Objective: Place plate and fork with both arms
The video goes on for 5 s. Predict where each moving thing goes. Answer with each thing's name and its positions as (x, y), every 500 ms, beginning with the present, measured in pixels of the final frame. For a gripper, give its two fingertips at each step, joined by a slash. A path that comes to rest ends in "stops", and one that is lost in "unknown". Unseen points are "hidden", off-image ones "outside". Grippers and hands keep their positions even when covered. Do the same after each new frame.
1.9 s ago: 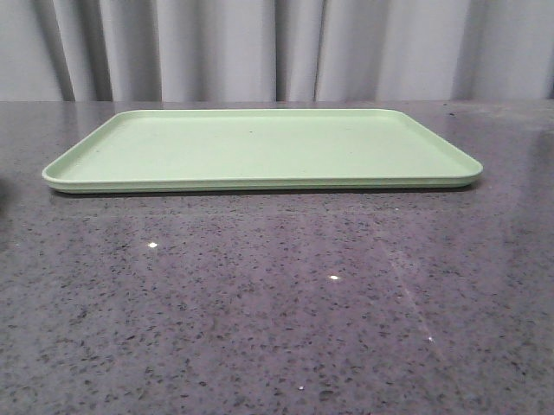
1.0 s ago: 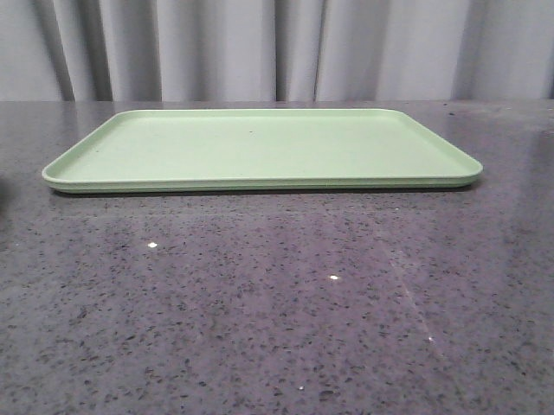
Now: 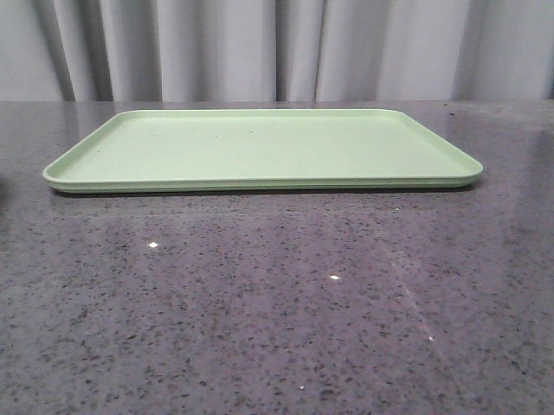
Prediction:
pale pink plate: hidden hidden hidden (20, 57) (102, 85) (184, 113) (250, 135) (251, 138) stops
yellow fork: hidden hidden hidden (28, 52) (117, 81) (206, 110) (278, 134) (279, 137) stops
robot's left gripper: outside outside outside outside (89, 42)/(91, 41) (152, 108)/(154, 107) (152, 132)/(159, 128) (137, 114)/(165, 101) (82, 35)/(115, 24) outside outside

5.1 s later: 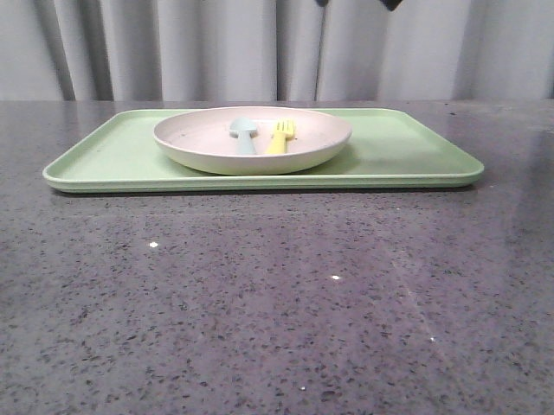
yellow fork: (280, 140) (280, 140) (280, 140) (284, 139) (292, 125) (295, 96) (313, 72) (346, 75) (376, 98) (398, 131) (404, 147)
robot's right gripper: outside (268, 83)/(317, 88) (265, 115)/(312, 119) (269, 132)/(303, 134) (280, 127)/(285, 128) (281, 101)/(285, 101) (299, 57)/(303, 57) (337, 45)/(341, 45) (370, 88)/(374, 88) (382, 106)/(388, 106) (368, 106)/(400, 106)

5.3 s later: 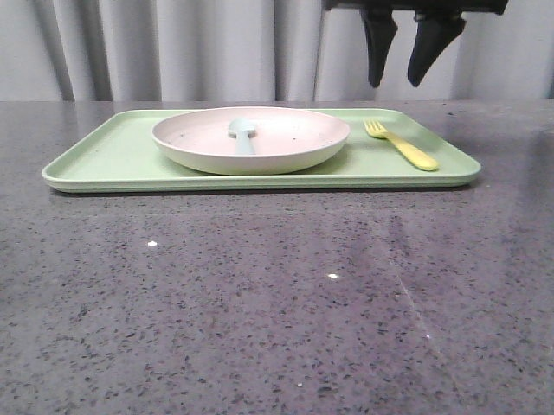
robot's right gripper: (371, 77)/(405, 78) outside outside outside outside outside outside stops

